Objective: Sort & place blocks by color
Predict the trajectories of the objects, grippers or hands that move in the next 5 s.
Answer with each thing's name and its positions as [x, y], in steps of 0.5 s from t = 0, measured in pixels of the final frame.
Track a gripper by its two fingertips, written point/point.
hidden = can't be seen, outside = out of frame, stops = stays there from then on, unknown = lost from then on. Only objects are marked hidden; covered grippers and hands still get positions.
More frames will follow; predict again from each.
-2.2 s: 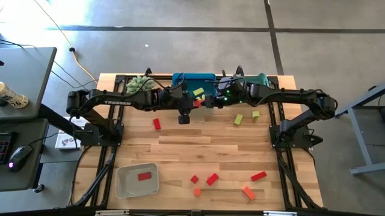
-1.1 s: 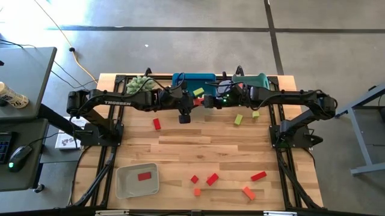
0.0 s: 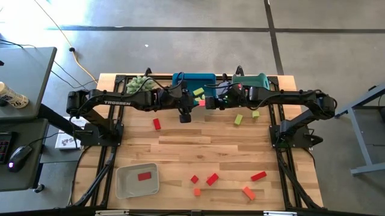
orange rectangular block: [204, 103] [206, 101] hidden hidden hidden hidden hidden [259, 87] hidden [259, 87] [259, 87]
robot's left gripper: [198, 98]/[199, 104] [198, 97]/[198, 103] [198, 98]/[198, 104] [193, 89]/[195, 95] [191, 85]/[193, 90] [191, 85]/[193, 90] [191, 85]/[193, 91] [192, 86]/[194, 92] [191, 90]/[194, 95] [195, 126]/[196, 131] [190, 151]/[192, 157]
robot's right gripper: [206, 104]/[209, 104] [208, 101]/[212, 101] [222, 93]/[226, 93] [240, 80]/[244, 79] [247, 81]/[251, 81] [251, 83]/[255, 82] [247, 87]/[255, 86] [239, 88]/[247, 87] [229, 101]/[236, 100] [226, 110]/[233, 107] [226, 112]/[233, 109]

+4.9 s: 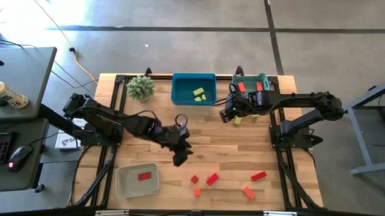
robot's left gripper: [191, 147]/[193, 152] [185, 156]/[187, 162] [190, 164]/[193, 170] [191, 168]/[194, 175] [193, 161]/[196, 167] [170, 131]/[175, 137] [153, 113]/[160, 116] [152, 109]/[159, 109] [149, 113]/[156, 113] [151, 120]/[158, 118] [151, 122]/[158, 120]

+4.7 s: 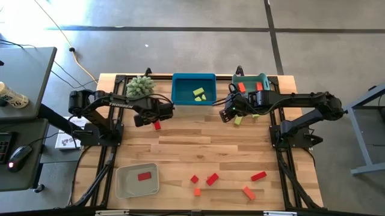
robot's left gripper: [151, 121]/[158, 119] [152, 123]/[159, 121] [149, 124]/[155, 123] [151, 123]/[154, 122] [160, 125]/[163, 127] [151, 156]/[153, 160] [142, 169]/[142, 174] [144, 172]/[144, 177] [143, 172]/[142, 180] [141, 173]/[140, 182] [140, 175]/[140, 183]
robot's right gripper: [226, 112]/[232, 108] [226, 112]/[232, 108] [226, 111]/[233, 108] [226, 111]/[233, 108] [225, 112]/[232, 109] [224, 122]/[230, 118] [226, 138]/[232, 135] [231, 153]/[238, 150] [232, 167]/[239, 165] [218, 180]/[223, 176] [216, 180]/[219, 172]

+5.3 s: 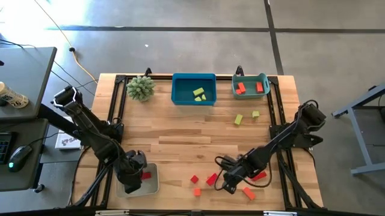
orange rectangular block: [248, 193] hidden hidden [244, 193] hidden [223, 184] [215, 152] [218, 116] [233, 93] [241, 86] [247, 88]
robot's left gripper: [140, 174]/[141, 182] [140, 174]/[142, 182] [141, 173]/[142, 182] [142, 173]/[143, 181] [144, 170]/[145, 179] [147, 167]/[148, 176] [155, 156]/[156, 165] [161, 132]/[164, 140] [162, 120]/[167, 127] [162, 115]/[167, 121] [162, 115]/[167, 122]
robot's right gripper: [227, 182]/[231, 175] [240, 189]/[245, 183] [246, 195]/[253, 189] [245, 196]/[252, 192] [247, 194]/[250, 193] [227, 183]/[230, 182] [213, 153]/[216, 151] [214, 109]/[217, 107] [233, 83]/[236, 81] [245, 82]/[248, 80] [248, 85]/[251, 84]

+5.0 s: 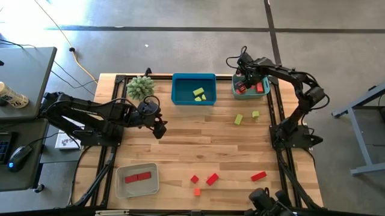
robot's left gripper: [162, 115]/[167, 122] [162, 115]/[167, 121] [161, 111]/[167, 118] [177, 122]/[180, 132] [188, 149]/[185, 161] [193, 163]/[189, 174] [196, 168]/[191, 179] [196, 171]/[191, 181] [198, 175]/[192, 185] [197, 175]/[192, 184] [196, 177]/[194, 182]
robot's right gripper: [248, 85]/[251, 84] [247, 88]/[253, 84] [241, 84]/[248, 81] [232, 93]/[240, 91] [226, 107]/[234, 105] [225, 114]/[232, 111] stops

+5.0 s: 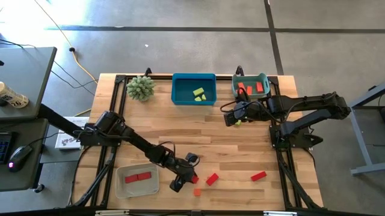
small red cube: [194, 179] [196, 167] [174, 154] [154, 153] [140, 169] [132, 176] [133, 176] [134, 175] stops
robot's left gripper: [196, 177]/[194, 182] [198, 165]/[196, 169] [183, 142]/[182, 147] [152, 148]/[151, 152] [141, 163]/[140, 167] [133, 171]/[131, 177] [132, 172]/[130, 179] [139, 176]/[137, 184] [152, 150]/[151, 158] [156, 140]/[155, 148] [155, 140]/[155, 148]
robot's right gripper: [226, 115]/[233, 112] [226, 114]/[234, 111] [228, 109]/[235, 106] [229, 112]/[233, 106] [237, 122]/[237, 113] [239, 128]/[238, 119] [242, 128]/[240, 119] [241, 121]/[237, 114] stops

